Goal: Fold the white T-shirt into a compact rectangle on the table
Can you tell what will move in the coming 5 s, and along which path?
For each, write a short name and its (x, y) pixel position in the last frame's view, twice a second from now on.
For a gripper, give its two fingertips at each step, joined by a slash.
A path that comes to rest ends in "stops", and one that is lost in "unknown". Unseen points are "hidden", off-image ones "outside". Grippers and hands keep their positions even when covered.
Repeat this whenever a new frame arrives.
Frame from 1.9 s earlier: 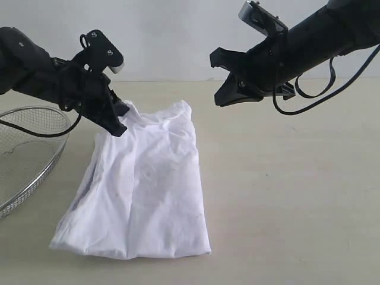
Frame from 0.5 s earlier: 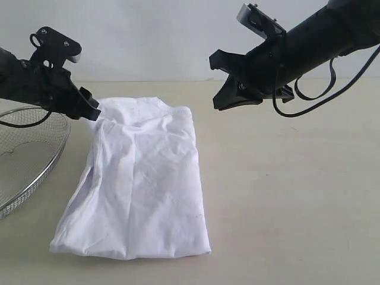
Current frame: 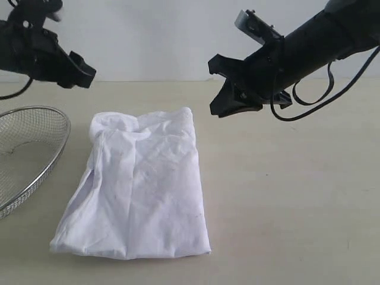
white T-shirt: (140, 188) (140, 188) (140, 188) (139, 189) (138, 189) (138, 189) (138, 189) (138, 189) (129, 189) (126, 190) (123, 191)
robot's left gripper: (72, 63)/(95, 74) (81, 83)/(100, 97) (97, 150)/(111, 170) (84, 170)/(96, 191) (72, 142)/(89, 162) (83, 152)/(99, 168) (83, 153)/(98, 170) (81, 152)/(96, 169) (80, 152)/(95, 169) (82, 171)/(95, 187) (84, 177)/(97, 193)
robot's right gripper: (209, 111)/(215, 113) (194, 144)/(216, 156) (185, 161)/(205, 174) (183, 157)/(202, 171) (183, 157)/(201, 171) (186, 158)/(205, 170) (183, 167)/(202, 179) (181, 170)/(198, 183) (163, 174)/(181, 188) (157, 176)/(176, 189) (159, 177)/(173, 187)

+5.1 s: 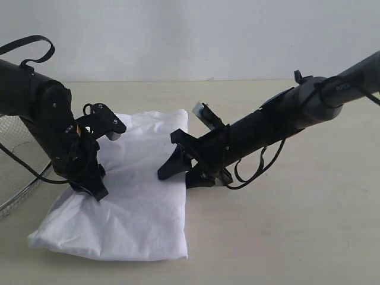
white T-shirt: (123, 191) (122, 191) (170, 172) (235, 135) (276, 122) (297, 119) (304, 118) (303, 118) stops
robot's left gripper: (84, 177)/(97, 193) (84, 177)/(97, 193) (93, 119)/(109, 133) (80, 65)/(101, 79) (81, 66)/(102, 79) (72, 51)/(95, 64) (72, 51)/(95, 65) (72, 53)/(95, 66) (72, 53)/(95, 66) (71, 58)/(94, 71) (58, 57)/(81, 71)
robot's right gripper: (157, 175)/(173, 186) (155, 181)/(157, 183) (198, 162)/(201, 164) (254, 121)/(256, 122) (301, 108)/(303, 109) (327, 114)/(330, 115) (327, 113)/(329, 114) (325, 114)/(327, 115) (322, 113)/(324, 114) (330, 94)/(354, 103) (346, 67)/(357, 74)

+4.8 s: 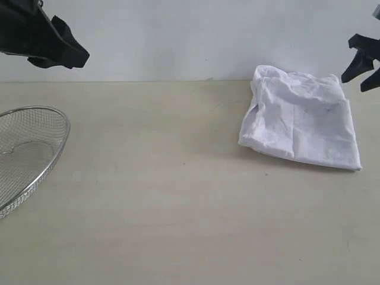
white T-shirt: (300, 119) (300, 119) (300, 119) (300, 119) (300, 119) (304, 118) (313, 118) (316, 119) stops
robot's left gripper: (62, 50)/(85, 64) (58, 56)/(80, 69) (60, 58)/(83, 70) stops
robot's right gripper: (341, 78)/(359, 88) (336, 95)/(352, 106) (332, 138)/(357, 151) (330, 146)/(355, 159) (332, 143)/(349, 152) (343, 147)/(344, 147) (364, 140)/(364, 140) (355, 133)/outside (364, 119)/outside (303, 105)/(320, 112) (253, 123)/(286, 120)

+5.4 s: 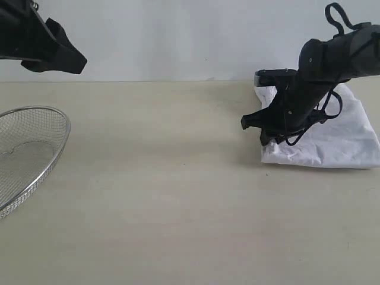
robot's left gripper: (61, 57)/(83, 69) (61, 56)/(84, 68) (61, 56)/(84, 68) (61, 56)/(84, 68) (62, 54)/(84, 67) (66, 49)/(69, 50) (57, 25)/(60, 25) (3, 10)/(5, 9) outside outside outside
robot's right gripper: (261, 143)/(273, 142) (264, 146)/(264, 146) (261, 150)/(262, 150) (261, 147)/(262, 147) (249, 143)/(280, 138) (285, 106)/(286, 106) (338, 145)/(339, 145) (342, 159)/(342, 159) (342, 159)/(342, 159) (342, 159)/(342, 159) (342, 155)/(343, 155)

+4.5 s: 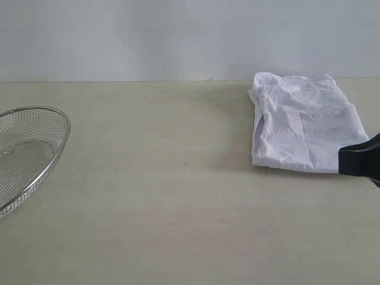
robot's right gripper: (342, 159)/(342, 159) (342, 155)/(343, 155) (342, 150)/(343, 150) (342, 150)/(343, 150) (342, 150)/(343, 150) (342, 150)/(343, 150) (362, 138)/(363, 138) outside outside outside outside

